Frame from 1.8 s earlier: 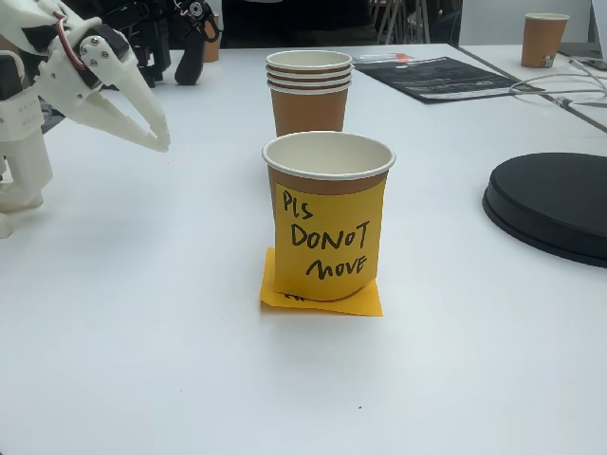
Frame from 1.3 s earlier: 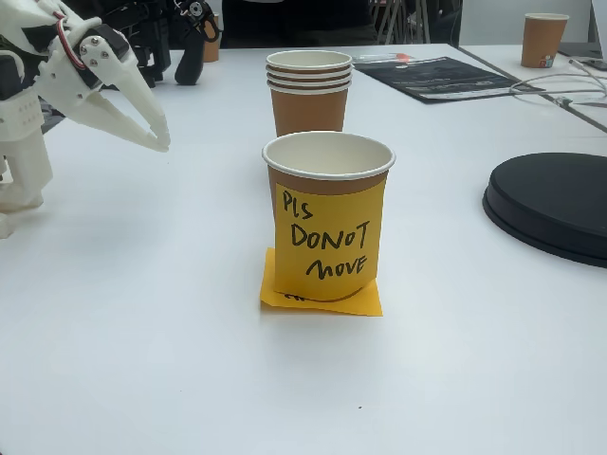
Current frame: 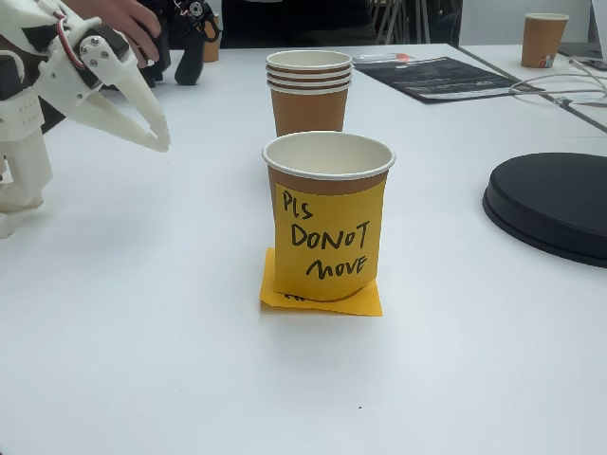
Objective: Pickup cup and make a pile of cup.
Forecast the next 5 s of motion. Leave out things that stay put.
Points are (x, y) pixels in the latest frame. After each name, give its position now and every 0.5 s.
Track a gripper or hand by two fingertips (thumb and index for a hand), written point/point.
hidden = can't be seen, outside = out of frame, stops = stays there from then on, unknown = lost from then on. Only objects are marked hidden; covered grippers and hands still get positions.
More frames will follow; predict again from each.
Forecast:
human hand: (138, 24)/(158, 33) (194, 24)/(212, 36) (196, 21)/(213, 33) (200, 3)/(220, 15) outside outside outside outside outside outside outside
gripper: (168, 152)/(168, 152) (168, 152)/(168, 152) (168, 152)/(168, 152) (175, 117)/(176, 117) (217, 49)/(217, 49) outside outside outside (303, 20)/outside (278, 69)/(354, 29) (248, 88)/(323, 64)

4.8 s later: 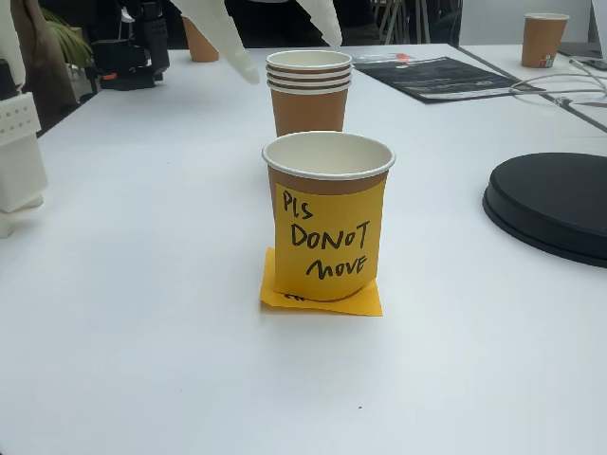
paper cup with yellow note: (327, 217) (327, 217) (327, 217) (327, 217) (332, 217) (336, 218) (336, 217) (317, 212) (312, 180) (321, 103) (340, 8)
gripper: (259, 85)/(334, 56) (240, 113)/(314, 101) (248, 123)/(321, 117) (246, 143)/(319, 144) (271, 159)/(345, 157) (287, 176)/(363, 173) (260, 200)/(327, 208) (260, 198)/(260, 198) (263, 189)/(263, 189) (270, 105)/(270, 105) outside

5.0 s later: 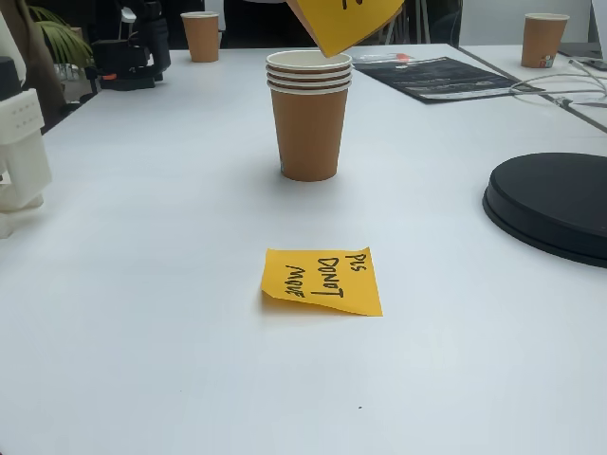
paper cup with yellow note: (340, 8) hidden hidden hidden (302, 2) (309, 4) (299, 11) (292, 7) (281, 9) (285, 10) (292, 13)

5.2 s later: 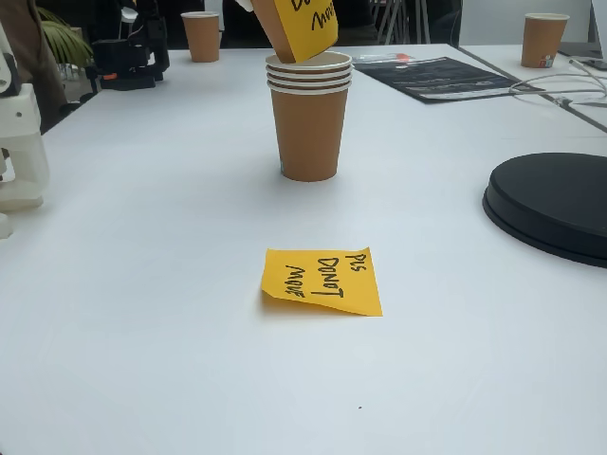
paper cup with yellow note: (293, 15) (289, 33) (293, 46) (303, 65) (307, 82) stops
human hand: outside outside outside outside outside outside outside outside outside (190, 0)/(208, 3) (192, 7)/(210, 24)
gripper: (251, 0)/(251, 0) (251, 28)/(251, 28) (246, 40)/(247, 40) (247, 42)/(298, 20) (237, 46)/(298, 25) (239, 26)/outside outside outside (172, 24)/outside (183, 22)/(183, 22) (166, 94)/(166, 94)

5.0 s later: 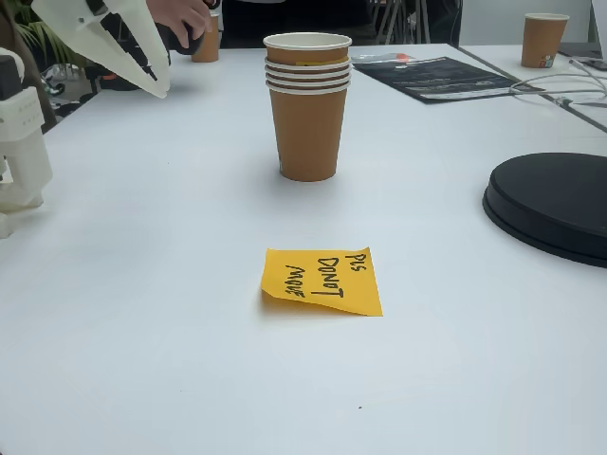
paper cup with yellow note: (307, 86) (307, 86) (307, 86) (307, 86) (307, 86) (307, 86) (308, 80) (311, 49) (315, 17) (318, 54) (323, 162)
human hand: (192, 7)/(210, 24) (193, 9)/(212, 21) (193, 17)/(212, 31) (194, 20)/(212, 34) (194, 20)/(212, 34) (196, 18)/(216, 30) (204, 11)/(229, 12) outside outside outside (332, 89)/(392, 111)
gripper: (166, 94)/(166, 94) (167, 129)/(167, 129) (164, 145)/(164, 145) (165, 150)/(165, 150) stops

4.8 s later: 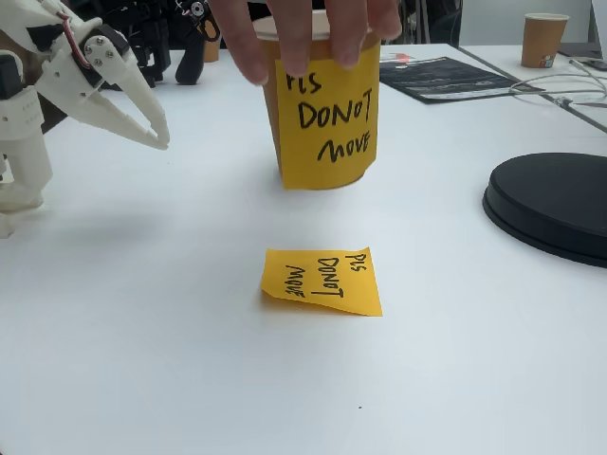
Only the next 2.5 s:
paper cup with yellow note: (321, 102) (324, 202) (323, 215) stops
human hand: (332, 24)/(389, 35) (332, 132)/(393, 161) (330, 96)/(393, 125) (327, 19)/(396, 45) outside outside

